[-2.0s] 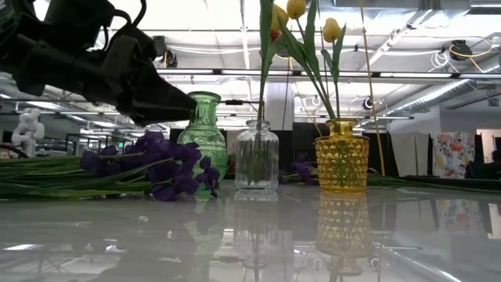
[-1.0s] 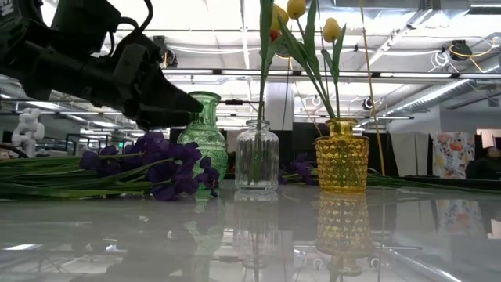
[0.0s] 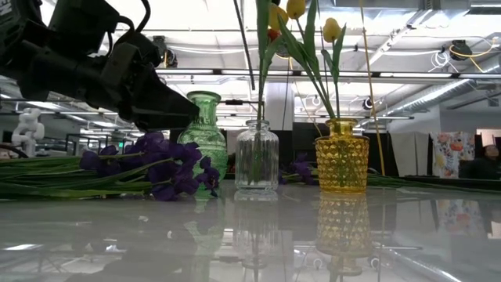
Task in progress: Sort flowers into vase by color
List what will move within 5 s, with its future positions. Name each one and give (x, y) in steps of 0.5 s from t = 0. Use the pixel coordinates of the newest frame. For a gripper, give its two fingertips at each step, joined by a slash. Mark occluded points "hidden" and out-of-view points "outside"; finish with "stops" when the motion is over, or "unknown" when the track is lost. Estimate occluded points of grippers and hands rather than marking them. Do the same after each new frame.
red tulip: (239, 17) (236, 41) (246, 43) (240, 27) (235, 14) (236, 12) (238, 11) (242, 10) (240, 9) (225, 13) (237, 29)
robot's left gripper: (199, 123)/(198, 112) (198, 123)/(198, 111) (199, 120)/(199, 111) (188, 112)/(186, 103) (169, 1)/outside outside outside outside outside outside outside

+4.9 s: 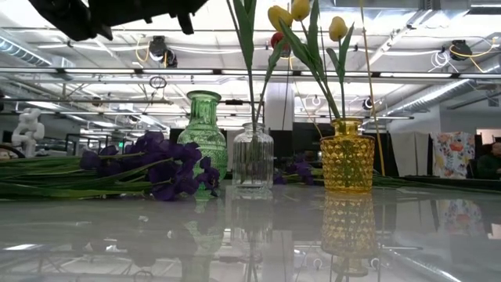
red tulip: (234, 25) (247, 47) (246, 59) (244, 72) (243, 83) stops
robot's left gripper: outside (240, 6)/(240, 6) (246, 25)/(247, 25) (248, 38)/(248, 36) (242, 72)/(244, 65) (205, 57)/(203, 46) (175, 38)/(168, 19) (162, 91)/(159, 75) (170, 110)/(168, 92) (190, 119)/(195, 102) (198, 116)/(201, 98)

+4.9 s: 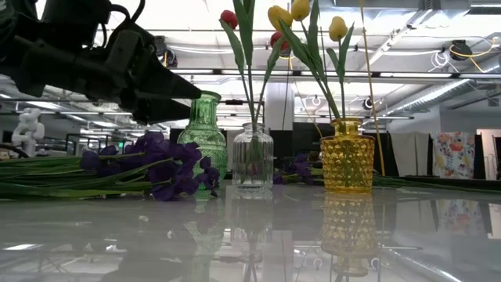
robot's left gripper: (198, 113)/(201, 95) (204, 124)/(208, 109) (208, 121)/(213, 110) (208, 120)/(212, 112) (203, 113)/(206, 104) (196, 118)/(198, 110) (189, 115)/(191, 107) (187, 118)/(189, 105) (192, 118)/(196, 104) (197, 117)/(202, 106) (198, 114)/(204, 104)

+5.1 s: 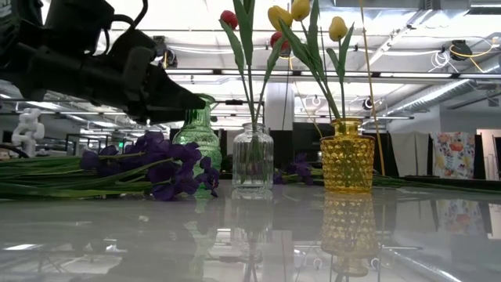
green glass vase: (197, 145) (197, 145) (196, 145) (194, 145) (187, 145) (177, 145) (172, 145) (168, 145) stops
robot's left gripper: (199, 114)/(205, 105) (200, 118)/(206, 111) (203, 116)/(206, 110) (203, 116)/(206, 111) (192, 115)/(194, 110) (185, 116)/(186, 112) (178, 117)/(179, 113) (174, 123)/(174, 119) (169, 118)/(167, 111) (160, 101)/(158, 93) (157, 82)/(152, 70)
robot's right gripper: outside outside outside outside outside outside outside outside outside outside (380, 12)/(381, 23)

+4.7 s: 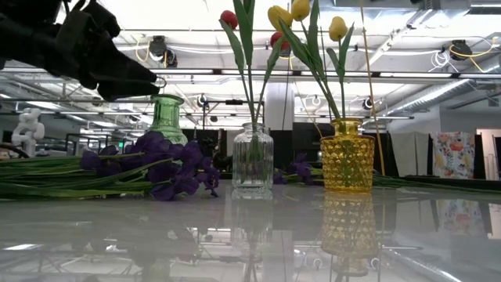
purple flower sprig: (364, 177) (364, 177) (364, 177) (364, 177) (364, 177) (360, 148) (355, 111) (348, 26) (362, 2) hidden hidden
robot's left gripper: (159, 90)/(156, 78) (156, 63)/(151, 48) (153, 39)/(147, 20) (152, 42)/(147, 23) (152, 42)/(147, 23) (152, 43)/(147, 23) (152, 43)/(147, 23) (153, 34)/(151, 13) outside outside outside
robot's right gripper: outside (385, 38)/(387, 48) (386, 121)/(389, 125) (389, 166)/(391, 167) (389, 187)/(392, 186) (386, 178)/(387, 178) (386, 139)/(386, 139) (362, 43)/(362, 43) outside outside outside

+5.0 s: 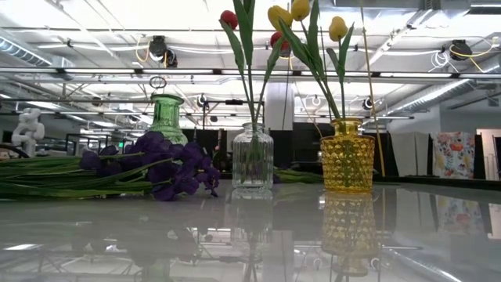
purple flower sprig: hidden hidden hidden hidden hidden hidden (171, 12) (175, 25) (178, 43) (180, 57) (169, 61)
robot's left gripper: outside outside outside outside outside outside outside (191, 12)/(192, 10) (196, 41)/(197, 39) (192, 59)/(195, 49) (181, 68)/(187, 51)
robot's right gripper: outside outside outside outside outside outside outside outside outside outside/(366, 1) (367, 2)/(367, 12)

